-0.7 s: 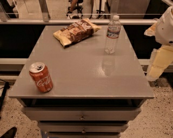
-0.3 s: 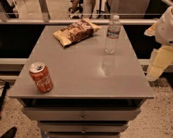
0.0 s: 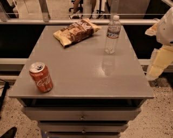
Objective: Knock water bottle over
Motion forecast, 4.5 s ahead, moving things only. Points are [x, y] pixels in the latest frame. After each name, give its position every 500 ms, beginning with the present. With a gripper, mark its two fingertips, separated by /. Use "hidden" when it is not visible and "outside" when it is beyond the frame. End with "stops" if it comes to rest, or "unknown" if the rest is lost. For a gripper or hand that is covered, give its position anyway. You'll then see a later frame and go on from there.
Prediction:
clear plastic water bottle: [113, 35] [113, 35] [113, 35] [113, 35] [111, 35] [107, 34] [101, 40] [97, 46] stops
robot gripper with yellow fingers: [151, 78]/[146, 33] [136, 71]/[140, 33] [122, 66]/[131, 33] [111, 60]/[122, 32] [104, 56]/[116, 31] [99, 52]/[110, 29] [95, 53]/[106, 30] [92, 55]/[104, 32] [99, 54]/[110, 31] [110, 50]/[121, 26]

